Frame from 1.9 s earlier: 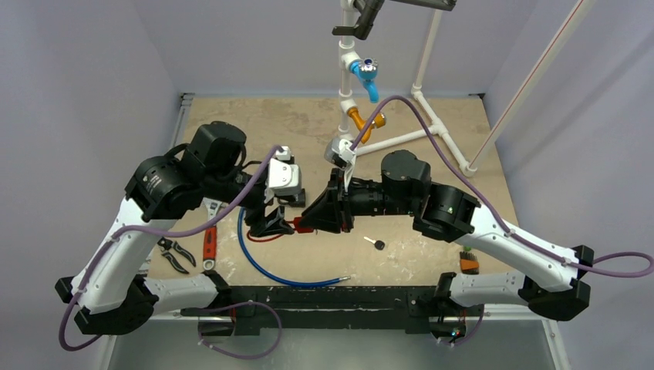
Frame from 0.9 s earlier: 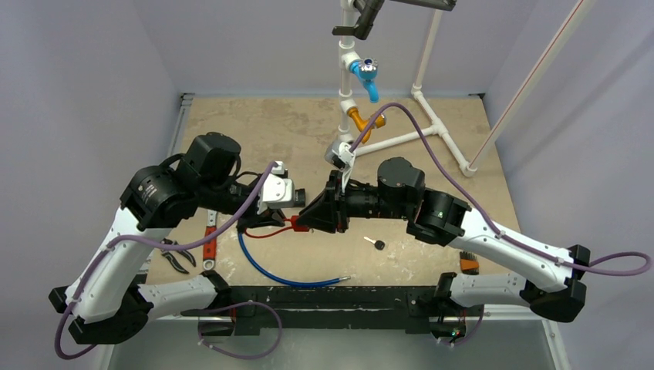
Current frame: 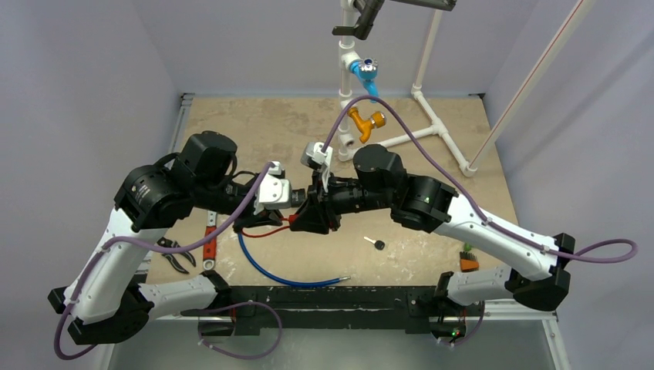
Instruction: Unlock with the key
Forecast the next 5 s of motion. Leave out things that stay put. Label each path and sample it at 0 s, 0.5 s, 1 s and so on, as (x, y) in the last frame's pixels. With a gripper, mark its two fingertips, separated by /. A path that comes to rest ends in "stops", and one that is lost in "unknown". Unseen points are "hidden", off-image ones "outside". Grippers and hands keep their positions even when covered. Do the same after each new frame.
red cable lock: (280, 224) (280, 223) (281, 219) (283, 202) (284, 191) (284, 188) (287, 191) (285, 194) (288, 194) (292, 192) (292, 190)
robot's left gripper: (281, 223)/(281, 223) (282, 222)/(282, 222) (283, 219)/(282, 229) (280, 191)/(281, 234) (280, 164)/(288, 204) (283, 180)/(283, 185) (270, 164)/(278, 207) (288, 179)/(288, 205) (286, 191)/(286, 191) (293, 188)/(293, 188) (274, 166)/(281, 210)
robot's right gripper: (292, 227)/(293, 222) (293, 222)/(294, 218) (294, 212)/(295, 208) (293, 199)/(295, 195) (291, 188)/(293, 185) (298, 187)/(300, 184) (304, 189)/(306, 187) (300, 193)/(302, 190) (299, 192)/(301, 189) (315, 190)/(317, 187) (312, 185)/(314, 182)

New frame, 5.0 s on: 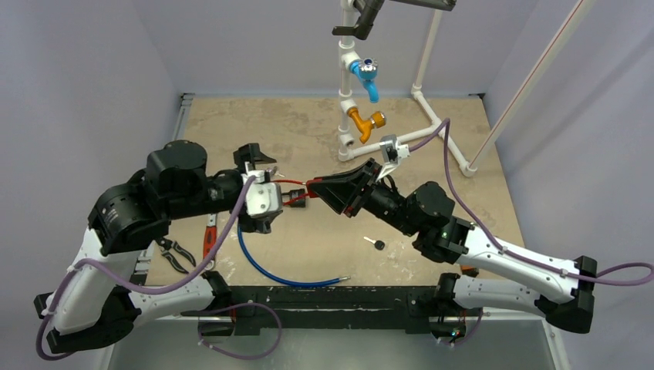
red cable lock: (292, 190) (288, 188) (289, 183) (290, 183) (292, 187) (288, 190) (283, 199) (287, 202) (292, 201) (285, 191) (281, 167)
robot's left gripper: (274, 165)/(281, 210) (291, 170)/(293, 215) (292, 159)/(296, 191) (292, 176)/(292, 179) (284, 172)/(289, 195) (266, 159)/(275, 209) (287, 191)/(288, 201) (292, 199)/(292, 199) (296, 188)/(296, 188) (281, 181)/(281, 181) (274, 158)/(274, 158)
robot's right gripper: (312, 185)/(314, 182) (303, 182)/(305, 180) (305, 180)/(307, 177) (307, 178)/(309, 175) (315, 183)/(316, 181) (308, 189)/(310, 187) (303, 197)/(304, 194) (308, 190)/(309, 187) (315, 187)/(316, 184) (319, 186)/(326, 170) (316, 181)/(326, 174)

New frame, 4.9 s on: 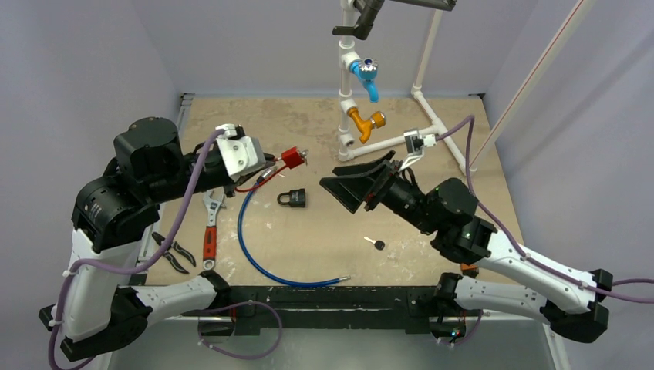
red cable lock: (279, 167) (288, 167) (293, 166) (292, 170) (292, 174) hidden hidden hidden hidden hidden (296, 205)
robot's left gripper: (273, 162)/(273, 162) (285, 165)/(285, 165) (287, 163)/(287, 163) (290, 169)/(290, 169) (289, 172)/(289, 172) (287, 170)/(287, 170) (294, 174)/(294, 174) (295, 175)/(295, 175) (303, 185)/(303, 185) (303, 193)/(303, 193) (302, 200)/(302, 200)
robot's right gripper: (323, 180)/(333, 171) (299, 179)/(310, 177) (296, 167)/(305, 169) (296, 157)/(302, 161) (295, 158)/(297, 160) (292, 154)/(296, 158) (292, 157)/(300, 165) (298, 163)/(303, 169) (306, 169)/(308, 174) (307, 171)/(307, 176) (301, 170)/(300, 176)

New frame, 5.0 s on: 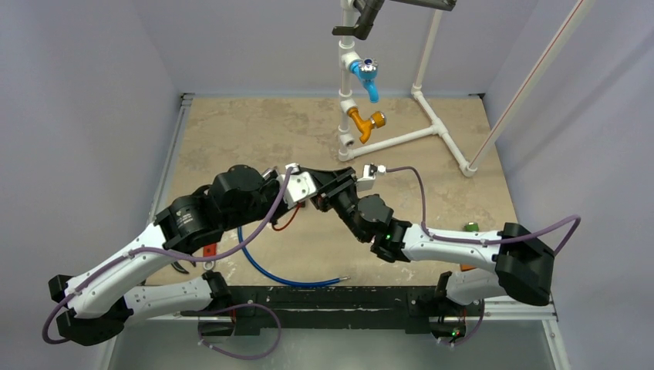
red cable lock: (296, 205) (299, 208) (299, 198) (292, 204) (285, 221) (283, 225) (282, 227) (281, 231) (282, 231) (287, 226) (296, 221)
robot's left gripper: (302, 200)/(302, 200) (304, 204)/(304, 204) (296, 192)/(296, 192) (291, 201)/(291, 201) (278, 221)/(278, 221) (275, 221)/(275, 221) (276, 224)/(276, 224) (277, 227)/(277, 227) (277, 228)/(277, 228) (281, 226)/(281, 226) (273, 205)/(272, 225)
robot's right gripper: (300, 170)/(300, 176) (313, 176)/(312, 181) (310, 174)/(311, 179) (326, 176)/(329, 181) (348, 173)/(354, 168) (311, 207)/(312, 206) (299, 212)/(306, 195) (291, 245)/(293, 225) (287, 241)/(288, 233) (297, 235)/(298, 231) (299, 225)/(301, 222)

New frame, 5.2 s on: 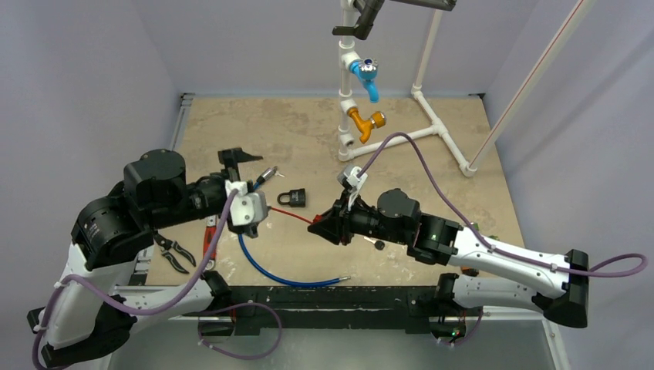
red cable lock: (302, 218) (324, 216) (342, 196) (349, 192) stops
black-headed key: (376, 243) (376, 243) (376, 243) (376, 243) hidden hidden hidden hidden hidden (352, 262) (354, 266)
robot's left gripper: (262, 162)/(270, 206) (216, 124)/(246, 155) (237, 170)/(256, 199) (246, 189)/(262, 217) (248, 194)/(263, 222) (248, 196)/(262, 224) (247, 196)/(262, 225) (246, 197)/(261, 225) (248, 198)/(259, 231) (271, 211)/(268, 248) (274, 217)/(270, 254)
robot's right gripper: (311, 227)/(313, 224) (346, 226)/(348, 224) (359, 206)/(363, 206) (355, 214)/(375, 213) (367, 228)/(386, 230) (365, 240)/(383, 241) (358, 246)/(370, 244) (363, 247)/(367, 247) (358, 242)/(358, 242) (334, 228)/(335, 228) (352, 269)/(367, 263)

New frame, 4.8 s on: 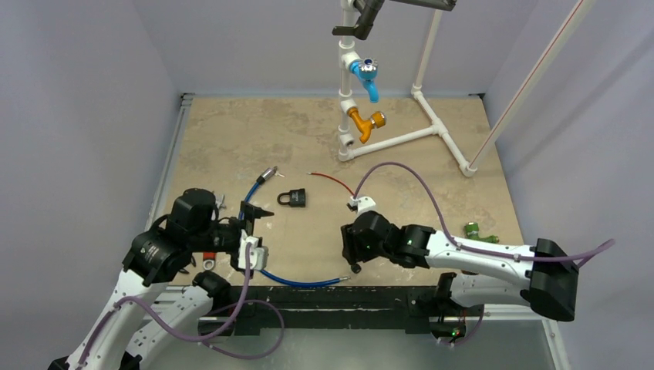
black-headed key: (354, 266) hidden hidden hidden (321, 247) (308, 247) (306, 244) (308, 233) (308, 216) (307, 206) (306, 203)
robot's left gripper: (273, 216)/(269, 253) (278, 215)/(274, 253) (280, 212)/(276, 250) (280, 214)/(276, 250) (297, 229)/(286, 258) (306, 230)/(299, 244) (299, 238)/(299, 238) (299, 224)/(299, 224) (301, 205)/(301, 205) (298, 200)/(298, 200) (297, 198)/(297, 198)
robot's right gripper: (344, 253)/(356, 248) (349, 270)/(365, 264) (350, 269)/(357, 265) (351, 271)/(355, 269) (327, 256)/(332, 253) (304, 249)/(308, 245) (304, 246)/(308, 242) (321, 223)/(332, 219) (319, 217)/(326, 218) (310, 206)/(311, 206) (309, 204)/(309, 204)

